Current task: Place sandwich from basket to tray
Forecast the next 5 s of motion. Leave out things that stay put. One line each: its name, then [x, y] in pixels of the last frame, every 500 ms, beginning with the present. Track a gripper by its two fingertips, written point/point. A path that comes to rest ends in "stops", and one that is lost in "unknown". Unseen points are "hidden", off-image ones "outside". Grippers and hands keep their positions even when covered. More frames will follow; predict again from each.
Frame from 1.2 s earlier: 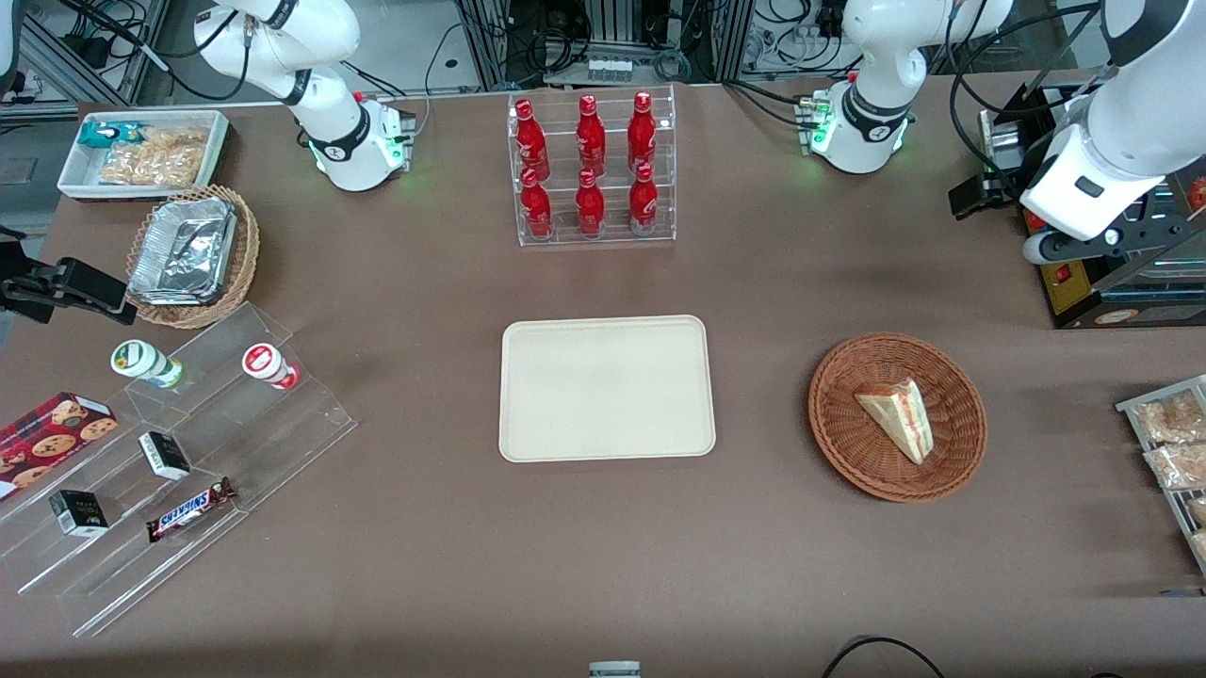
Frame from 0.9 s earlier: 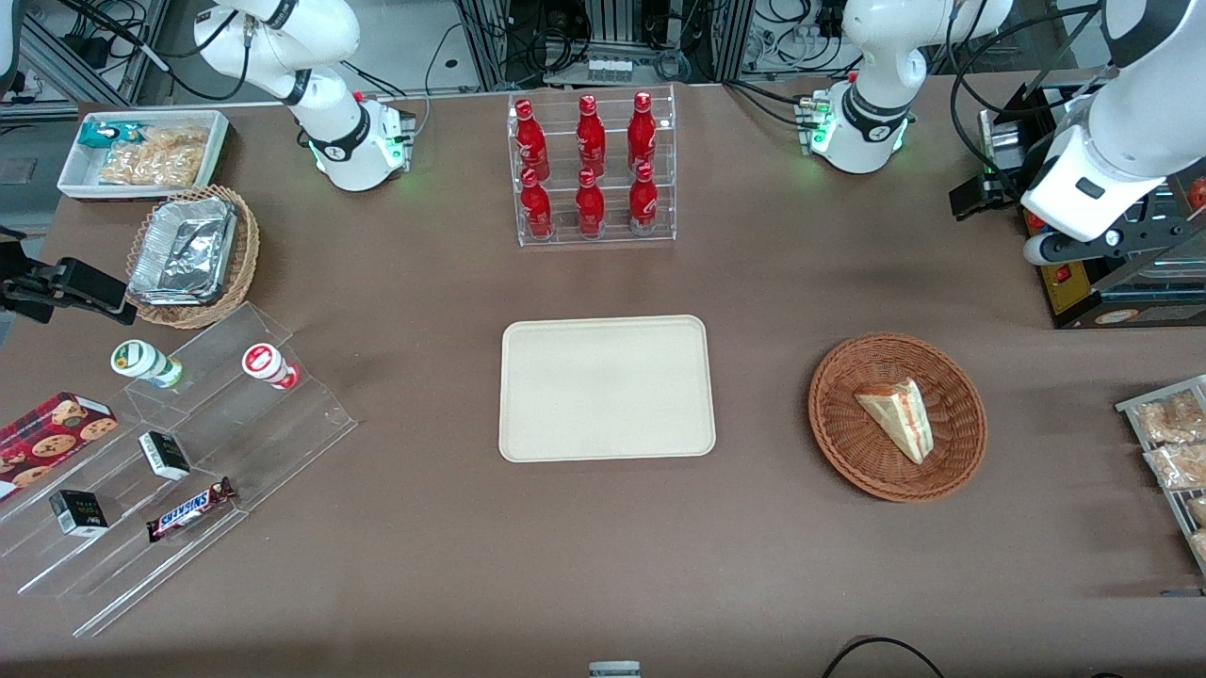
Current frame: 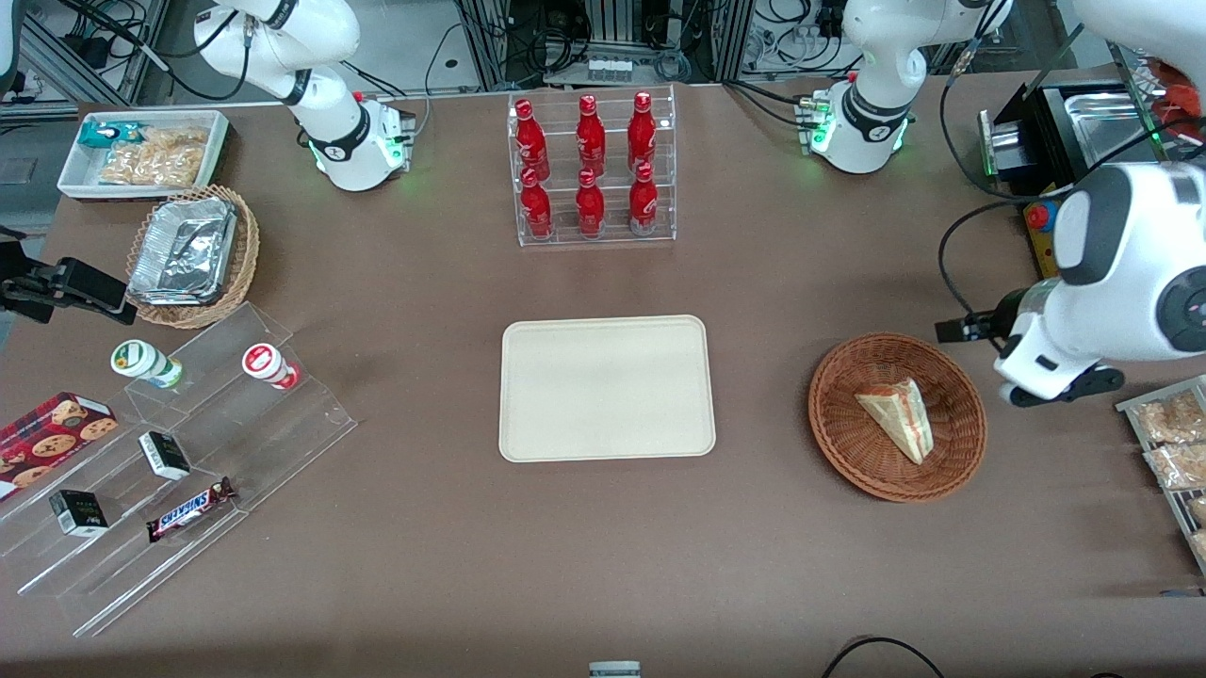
triangular sandwich: [899, 416] [899, 416] [899, 416] [899, 416] [898, 416] [895, 416] [895, 418] [878, 423] [765, 404] [643, 382] [617, 387]
gripper: [944, 329]/[1007, 315] [901, 384]/[950, 361] [878, 407]/[921, 379] [888, 412]/[931, 383] [900, 416]/[942, 383] [882, 423]/[918, 387] [882, 415]/[903, 395] [875, 412]/[883, 406] [715, 366]/[723, 364] [629, 347]/[637, 346] [606, 360]/[618, 359]

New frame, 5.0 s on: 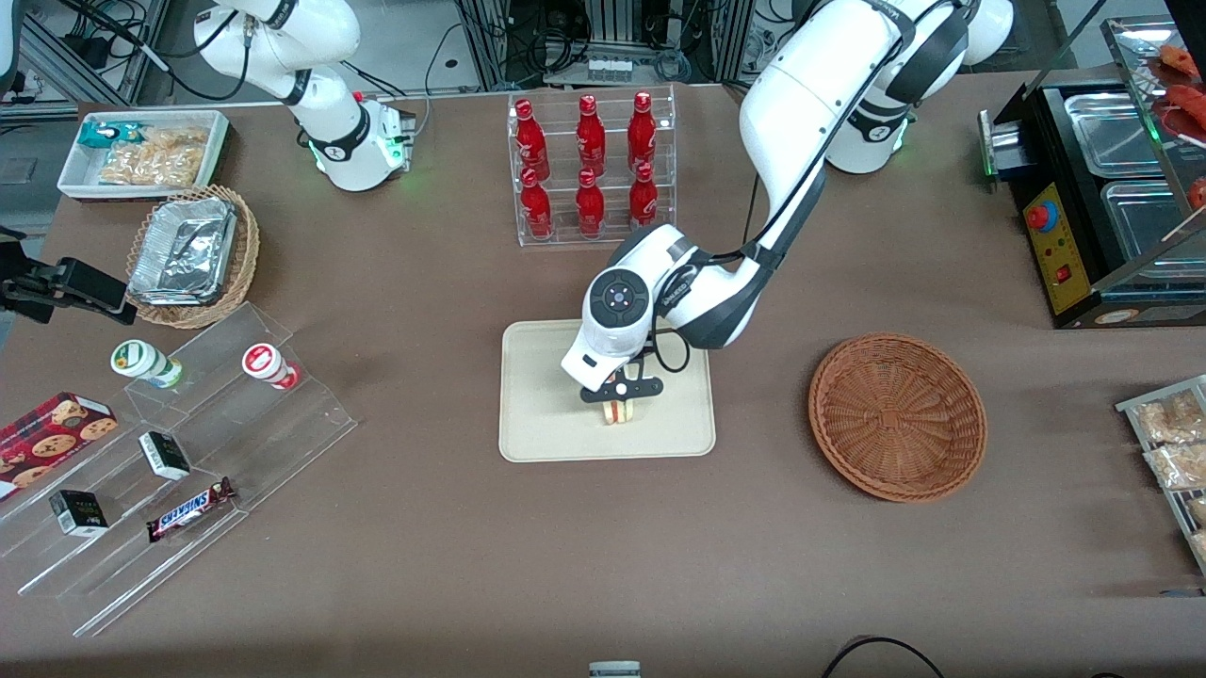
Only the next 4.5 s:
gripper: [604, 361]/[619, 359] [607, 398]/[660, 390] [734, 380]/[797, 368] [903, 306]/[975, 298] [953, 248]/[1031, 237] [955, 250]/[1033, 238] [975, 251]/[1054, 241] [984, 262]/[1063, 252] [967, 261]/[1043, 254] [966, 262]/[1042, 259]

